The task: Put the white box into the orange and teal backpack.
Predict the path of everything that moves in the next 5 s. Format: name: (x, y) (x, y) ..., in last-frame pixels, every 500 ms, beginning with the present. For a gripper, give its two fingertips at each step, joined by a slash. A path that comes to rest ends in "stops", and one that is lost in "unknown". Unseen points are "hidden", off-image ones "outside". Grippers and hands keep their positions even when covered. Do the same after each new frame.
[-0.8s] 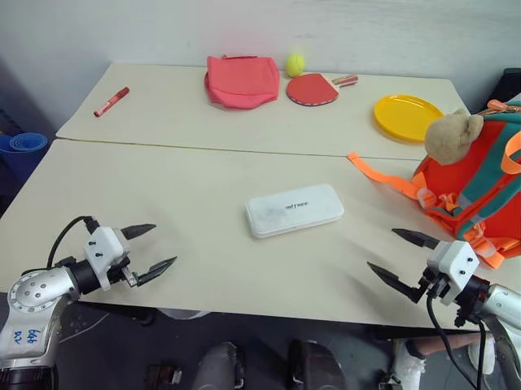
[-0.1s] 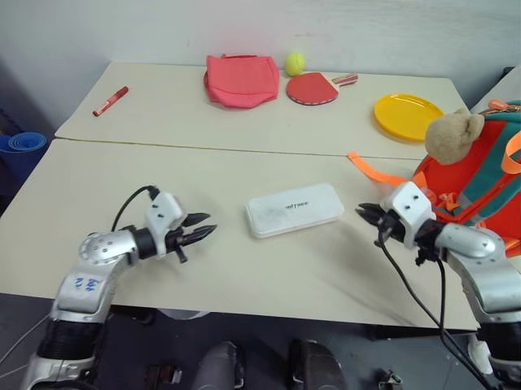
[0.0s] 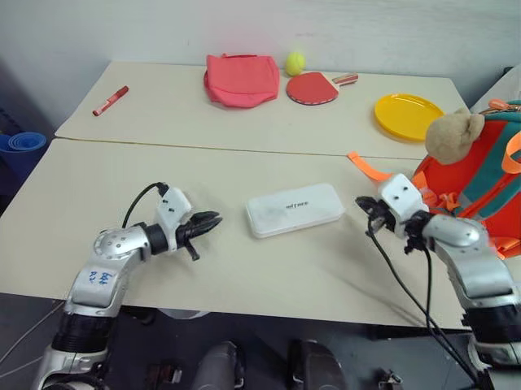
white plastic box: (295, 210) (292, 216) (287, 224) (295, 236) (300, 245) (292, 243) (285, 235) (280, 229) (280, 238) (261, 218) (216, 168)
orange and teal backpack: (490, 182) (490, 182) (490, 182) (494, 185) (497, 187) (497, 187) (497, 187) (495, 185) (490, 182) (472, 176) (409, 186)
beige plush keychain: (452, 136) (452, 136) (452, 136) (457, 139) (462, 141) (462, 143) (462, 143) (458, 140) (452, 136) (420, 135) (325, 156)
left gripper: (220, 214)/(223, 219) (231, 214)/(233, 218) (238, 216)/(238, 219) (237, 231)/(238, 234) (242, 240)/(236, 243) (269, 231)/(262, 240) (272, 228)/(267, 237) (258, 234)/(254, 233) (254, 245)/(250, 239) (237, 227)/(234, 223) (197, 180)/(195, 175)
right gripper: (357, 197)/(355, 201) (347, 211)/(345, 214) (338, 229)/(337, 233) (348, 244)/(347, 247) (356, 255)/(355, 258) (345, 248)/(344, 251) (348, 258)/(347, 261) (443, 260)/(412, 267) (500, 212)/(452, 220) (435, 175)/(407, 180) (348, 215)/(338, 224)

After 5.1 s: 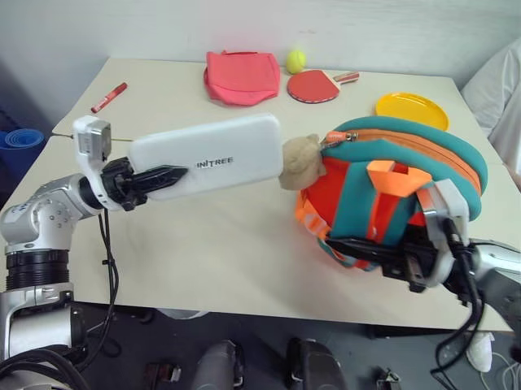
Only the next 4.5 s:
white plastic box: (206, 157) (244, 125) (283, 131) (319, 154) hidden hidden hidden hidden hidden hidden
orange and teal backpack: (392, 191) (407, 190) (409, 191) (411, 190) (413, 197) (388, 193) (392, 188) (388, 189) (383, 190) (382, 192)
beige plush keychain: (300, 163) (327, 177) (334, 180) (335, 181) (342, 193) (306, 182) (324, 181) (299, 185) (275, 189) (271, 204)
left gripper: (188, 169)/(186, 164) (221, 144)/(218, 141) (260, 148)/(257, 144) (300, 168)/(300, 155) (381, 180)/(384, 164) (342, 174)/(345, 143) (287, 184)/(291, 145) (275, 188)/(277, 161) (262, 191)/(263, 177) (263, 206)/(263, 198)
right gripper: (334, 231)/(325, 241) (377, 225)/(369, 235) (382, 225)/(374, 235) (378, 221)/(370, 231) (371, 225)/(363, 235) (366, 220)/(358, 230) (364, 210)/(356, 217) (365, 212)/(357, 219) (365, 215)/(358, 222) (366, 217)/(358, 223)

